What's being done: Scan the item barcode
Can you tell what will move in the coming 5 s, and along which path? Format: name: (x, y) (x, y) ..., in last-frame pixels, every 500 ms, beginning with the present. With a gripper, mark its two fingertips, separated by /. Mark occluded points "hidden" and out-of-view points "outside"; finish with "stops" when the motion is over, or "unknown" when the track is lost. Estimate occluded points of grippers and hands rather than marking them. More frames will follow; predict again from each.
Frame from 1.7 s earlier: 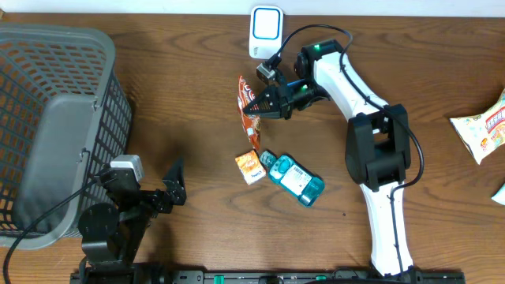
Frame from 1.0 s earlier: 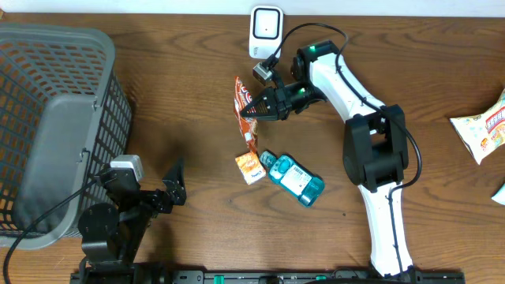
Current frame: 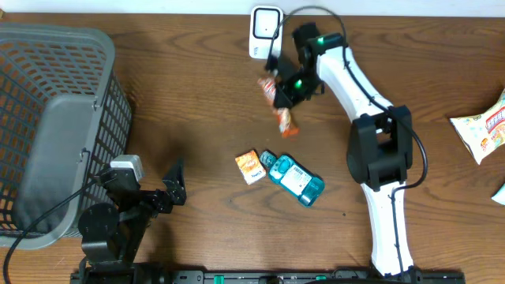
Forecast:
red candy bar: (279, 106) (276, 57) (314, 46) (378, 61) (442, 76) (465, 86) (462, 93) (460, 100) stops
robot's right gripper: (277, 102)/(277, 102) (281, 49)/(281, 49) (270, 48)/(270, 48) (293, 36)/(293, 36) (435, 62)/(435, 62) (493, 96)/(496, 98) (485, 92)/outside (409, 33)/(449, 47) (279, 111)/(308, 98) (264, 148)/(284, 131) (264, 156)/(282, 139)

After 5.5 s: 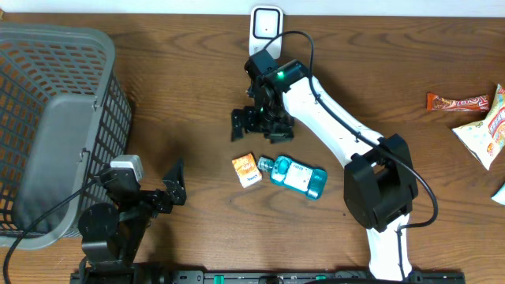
small orange box: (247, 170) (247, 170) (246, 171) (242, 169) (240, 144) (242, 125) stops
robot's right gripper: (234, 139)/(269, 141) (226, 157)/(262, 174) (242, 170)/(267, 191) (238, 169)/(247, 181) (243, 152)/(243, 152) (241, 120)/(257, 124) (242, 110)/(259, 115) (248, 113)/(264, 122) (249, 115)/(264, 125) (251, 120)/(264, 128) (255, 123)/(255, 123)

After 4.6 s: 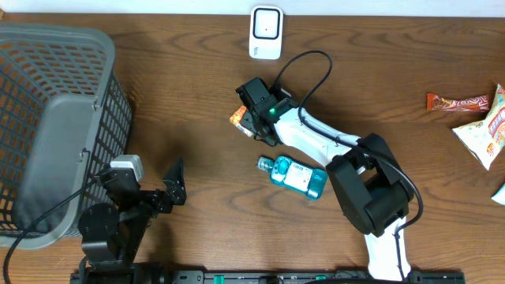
small orange box: (244, 121) (245, 122) (245, 122) (246, 122) (259, 105) (269, 61) (275, 8) (271, 21) (268, 13) (287, 13) hidden
robot's right gripper: (251, 120)/(263, 128) (257, 125)/(257, 125) (255, 123)/(255, 123) (254, 125)/(254, 125) (277, 114)/(277, 114) (281, 45)/(281, 45) (287, 9)/(287, 9) (280, 16)/(280, 16) (277, 14)/(277, 14) (322, 6)/(322, 6) (439, 83)/(439, 83)

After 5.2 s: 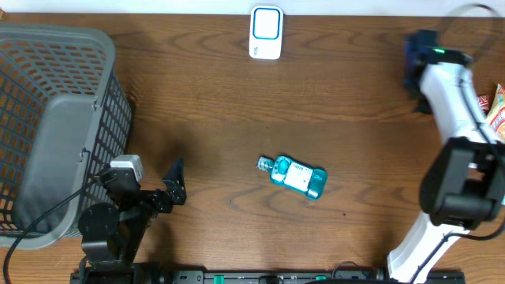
teal mouthwash bottle: (295, 176) (295, 176) (295, 176) (295, 176) (295, 176) (295, 176) (292, 173) (281, 155) (266, 126) (275, 122) (275, 117)
robot's right gripper: (468, 113)/(468, 113) (434, 109)/(467, 131) (329, 109)/(358, 103) (261, 156)/(272, 127) (258, 172)/(265, 149) (259, 172)/(265, 153) (257, 169)/(259, 164) (244, 140)/(247, 134) (238, 106)/(242, 101) (253, 96)/(257, 92) (255, 90)/(260, 86)

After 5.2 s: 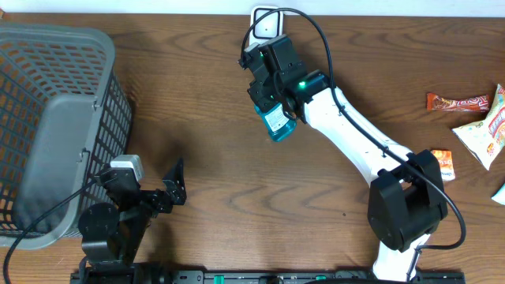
teal mouthwash bottle: (273, 115) (266, 106) (256, 92) (253, 88) (253, 88) (253, 88) (253, 88) (253, 88) (252, 86) (249, 78) (249, 77)
robot's right gripper: (254, 88)/(259, 84) (250, 80)/(256, 76) (247, 74)/(254, 69) (245, 73)/(256, 66) (236, 79)/(267, 55) (261, 96)/(272, 58) (251, 90)/(258, 52) (249, 95)/(256, 61) (244, 93)/(249, 69) (247, 81)/(256, 69) (243, 82)/(255, 72)

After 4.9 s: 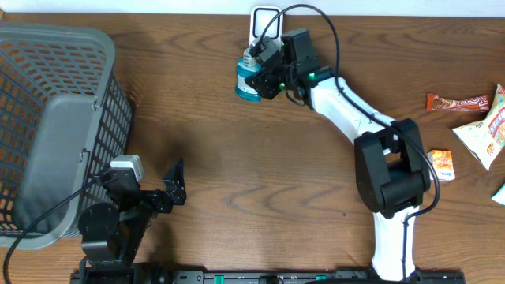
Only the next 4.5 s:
teal mouthwash bottle: (249, 77) (248, 77) (248, 78) (248, 78) (248, 78) (248, 78) (252, 87) (255, 99) stops
robot's right gripper: (246, 81)/(258, 70) (243, 84)/(257, 71) (239, 84)/(264, 60) (232, 79)/(255, 53) (230, 79)/(249, 57) (236, 73)/(243, 65) (245, 88)/(251, 80) (242, 103)/(252, 92) (236, 102)/(251, 84) (237, 101)/(251, 84)

